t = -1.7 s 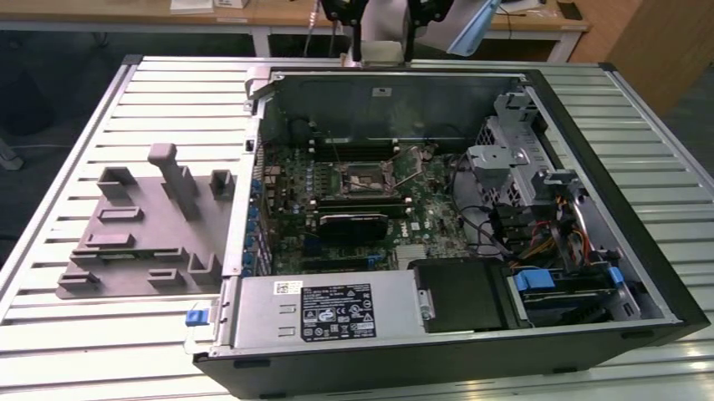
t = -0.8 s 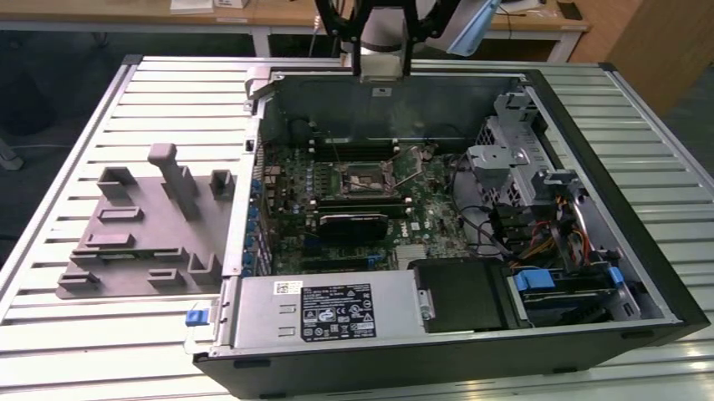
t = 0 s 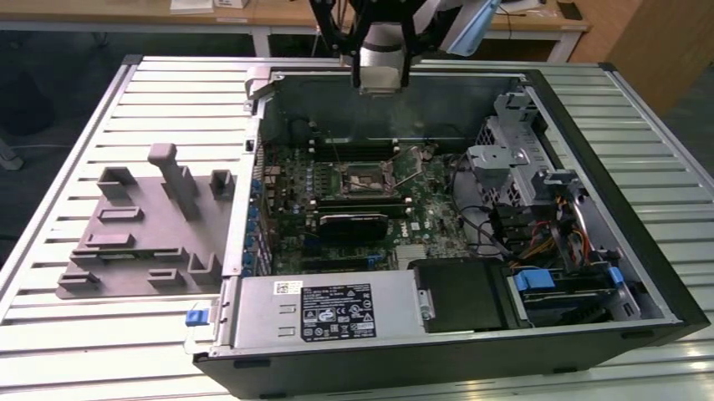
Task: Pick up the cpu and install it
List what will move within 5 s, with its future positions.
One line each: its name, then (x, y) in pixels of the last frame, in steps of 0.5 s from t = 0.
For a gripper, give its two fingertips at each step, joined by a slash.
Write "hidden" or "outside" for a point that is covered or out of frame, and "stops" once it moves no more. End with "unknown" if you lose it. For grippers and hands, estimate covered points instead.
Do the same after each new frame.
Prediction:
silver square CPU: (380, 79) (379, 86) (378, 93) (378, 99) (377, 105) (377, 111) (376, 116) (375, 120) (374, 124) (374, 129) (372, 133)
gripper: (400, 89)/(360, 89) (399, 95)/(360, 95) (397, 102)/(359, 102) (396, 108)/(359, 108) (395, 114)/(358, 114) (394, 120)/(358, 120) (393, 123)/(358, 124) (392, 128)/(357, 128) (391, 132)/(357, 133) (390, 136)/(356, 137) (389, 140)/(356, 140)

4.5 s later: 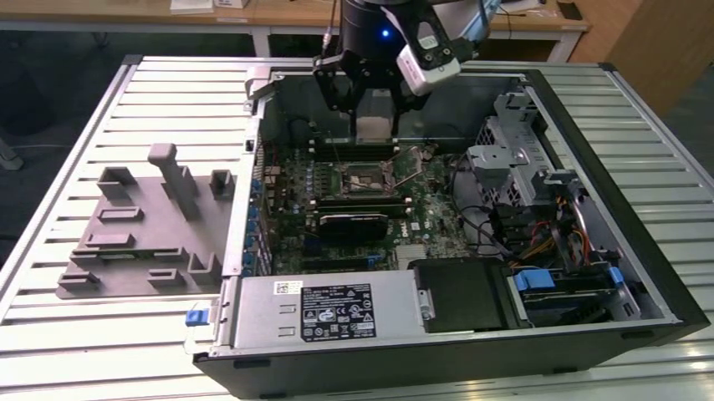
silver square CPU: (374, 129) (372, 133) (371, 136) (371, 139) (370, 141) (370, 144) (369, 146) (368, 149) (368, 152) stops
gripper: (390, 136)/(356, 137) (389, 140)/(356, 140) (388, 144)/(355, 144) (387, 146)/(355, 146) (385, 147)/(354, 148) (384, 149)/(353, 150) (383, 151)/(353, 151) (382, 154)/(352, 155) (382, 158)/(352, 158) stops

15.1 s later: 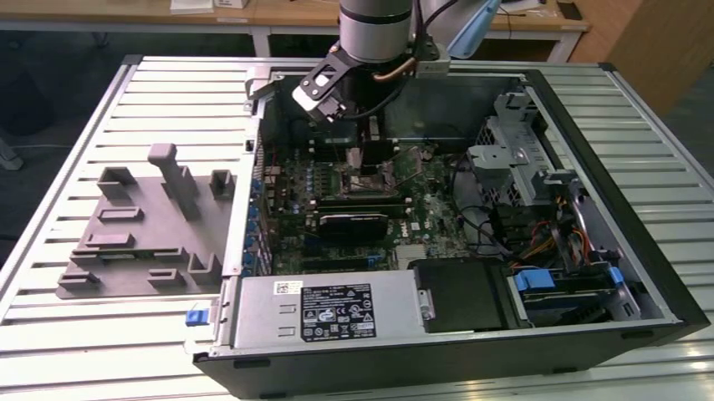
silver square CPU: (363, 158) (363, 158) (364, 159) (365, 162) (367, 163) (369, 165) stops

